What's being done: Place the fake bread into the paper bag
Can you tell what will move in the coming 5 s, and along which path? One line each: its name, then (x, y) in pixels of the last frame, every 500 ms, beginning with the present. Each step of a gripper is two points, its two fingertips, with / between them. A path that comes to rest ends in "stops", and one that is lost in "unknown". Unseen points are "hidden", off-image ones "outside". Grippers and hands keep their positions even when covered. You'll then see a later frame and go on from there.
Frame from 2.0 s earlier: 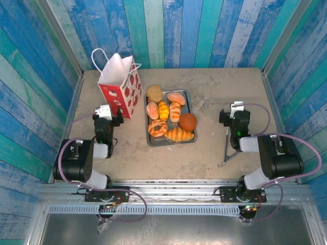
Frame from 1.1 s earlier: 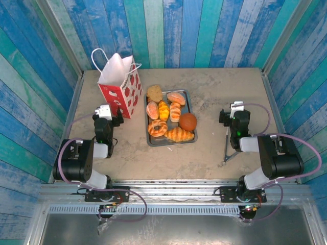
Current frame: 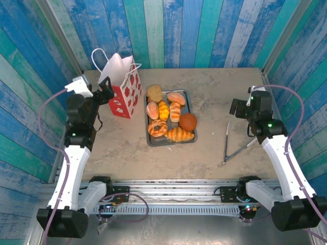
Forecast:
metal tongs with white tips: (234, 145) (234, 145) (234, 145) (234, 145) (234, 144) (235, 138) (234, 130) (229, 123) (224, 116) (222, 114) (219, 115)
robot's left gripper: (91, 84)/(108, 78) (100, 95)/(117, 90) (100, 98)/(117, 94) (100, 100)/(117, 96) (100, 100)/(117, 96) (99, 101)/(116, 96) (95, 93)/(113, 89) (86, 53)/(107, 49) (92, 64)/(110, 62) (97, 71)/(111, 69) (104, 74)/(105, 74)
robot's right gripper: (234, 102)/(255, 106) (235, 126)/(255, 133) (227, 144)/(245, 151) (223, 145)/(240, 153) (224, 145)/(239, 153) (228, 143)/(237, 148) (230, 128)/(240, 131) (223, 117)/(232, 117) (219, 119)/(228, 118) (219, 119)/(227, 119) (218, 121)/(226, 120)

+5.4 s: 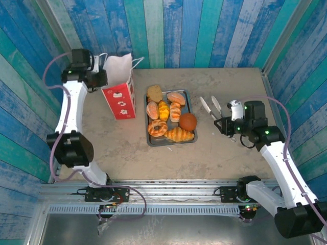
red and white paper bag: (120, 87) (122, 98) (125, 106) (127, 107) (126, 107) (126, 112) stops
metal tongs with white tips: (218, 115) (209, 120) (204, 124) (202, 127) (201, 128) (201, 126) (203, 110) (189, 88) (153, 91) (141, 104) (143, 108)
round brown bun: (188, 121) (188, 121) (188, 121) (188, 121) (188, 121) (188, 121) (188, 99) (171, 67) (132, 74) (121, 93) (124, 102)
robot's left gripper: (103, 80)/(103, 80) (105, 95)/(105, 95) (110, 104)/(110, 104) (111, 103)/(111, 103) (110, 104)/(110, 104) (106, 105)/(113, 103) (92, 102)/(110, 98) (96, 108)/(112, 102) (100, 112)/(111, 108) (102, 111)/(110, 108) (101, 112)/(107, 109)
robot's right gripper: (215, 122)/(223, 121) (205, 127)/(213, 124) (204, 133)/(213, 128) (202, 136)/(211, 130) (201, 136)/(210, 130) (201, 134)/(208, 130) (204, 120)/(211, 116) (193, 92)/(200, 87) (156, 98)/(162, 91) (145, 112)/(149, 105) (148, 116)/(153, 108)

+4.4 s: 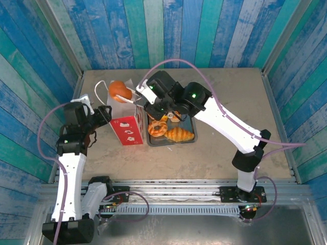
metal tongs with white tips: (140, 103) (143, 109) (142, 107) (141, 105) (156, 97) (176, 95) (187, 109) (190, 117) stops
round brown bun: (120, 91) (123, 101) (126, 107) (129, 113) (129, 115) stops
robot's left gripper: (102, 112)/(111, 107) (101, 112)/(108, 109) (103, 110)/(107, 108) stops
robot's right gripper: (145, 109)/(150, 103) (147, 116)/(152, 109) (148, 117)/(155, 106) (147, 115)/(154, 104) (152, 105)/(160, 94) (193, 97)/(204, 90) (195, 119)/(204, 117) (189, 122)/(198, 121) (187, 124)/(195, 122) (185, 125)/(192, 124) (188, 124)/(193, 123)

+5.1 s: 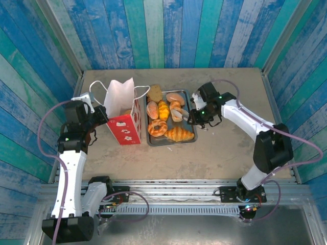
metal tongs with white tips: (189, 118) (192, 109) (186, 91) (159, 92) (141, 98) (142, 104) (143, 105) (143, 100) (147, 93) (173, 85) (194, 101)
orange and cream striped loaf: (176, 111) (178, 98) (170, 75) (139, 78) (119, 87) (123, 95) (125, 104) (126, 112) (127, 117) stops
robot's left gripper: (105, 108)/(105, 108) (105, 108)/(105, 108) (105, 108)/(105, 108) (105, 108)/(105, 108) (105, 108)/(105, 108) (105, 108)/(105, 108) (105, 108)/(105, 108) (105, 108)/(105, 108) (106, 107)/(106, 107) (104, 107)/(107, 106) (96, 106)/(106, 102)
robot's right gripper: (188, 123)/(194, 122) (193, 115)/(199, 113) (187, 94)/(194, 92) (154, 92)/(160, 88) (143, 105)/(149, 100) (146, 112)/(152, 107) (148, 114)/(155, 107) (147, 112)/(155, 105) (145, 102)/(153, 94) (179, 88)/(189, 82) (195, 110)/(205, 107)

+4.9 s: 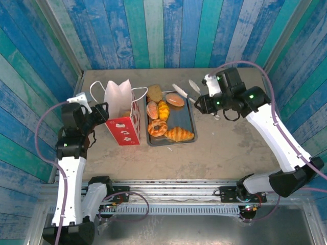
metal tongs with white tips: (196, 99) (187, 108) (181, 115) (179, 116) (177, 117) (175, 117) (175, 116) (179, 110) (184, 104) (179, 96) (173, 88)
yellow ridged bread roll: (163, 111) (163, 111) (163, 111) (163, 111) (163, 110) (162, 110) (162, 108) (166, 102) (169, 95) (159, 82) (149, 69)
robot's left gripper: (98, 107)/(107, 104) (87, 108)/(104, 101) (85, 108)/(102, 101) (85, 107)/(102, 100) (85, 107)/(102, 100) (84, 106)/(102, 100) (84, 107)/(101, 100) (82, 108)/(100, 101) (79, 110)/(97, 102) (86, 113)/(101, 104) (97, 114)/(111, 106)
robot's right gripper: (195, 105)/(205, 101) (187, 117)/(196, 115) (180, 119)/(188, 118) (178, 122)/(186, 121) (176, 121)/(183, 120) (175, 119)/(182, 118) (174, 121)/(180, 120) (178, 116)/(182, 115) (183, 109)/(188, 107) (185, 104)/(190, 101) (174, 95)/(180, 91)

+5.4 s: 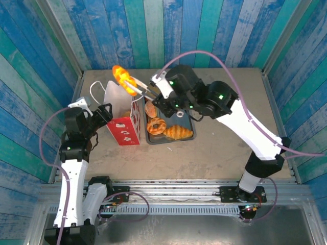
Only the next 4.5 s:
metal tongs with white tips: (150, 95) (137, 102) (137, 106) (137, 106) (137, 106) (148, 104) (168, 102) (183, 101) (175, 110) (167, 115)
yellow ridged bread roll: (125, 81) (114, 91) (117, 97) hidden hidden hidden hidden hidden hidden hidden
robot's left gripper: (99, 111)/(111, 105) (103, 109)/(108, 106) (103, 109)/(105, 108) (102, 109)/(103, 108) (103, 109)/(103, 108) (104, 110)/(108, 107) (95, 109)/(109, 102) (86, 109)/(102, 102) (82, 111)/(99, 106) (79, 109)/(98, 105)
robot's right gripper: (153, 103)/(158, 98) (140, 109)/(145, 104) (140, 113)/(145, 108) (141, 116)/(147, 109) (141, 115)/(147, 107) (144, 110)/(151, 101) (171, 95)/(180, 87) (184, 112)/(193, 108) (175, 123)/(184, 120) (167, 120)/(176, 118)

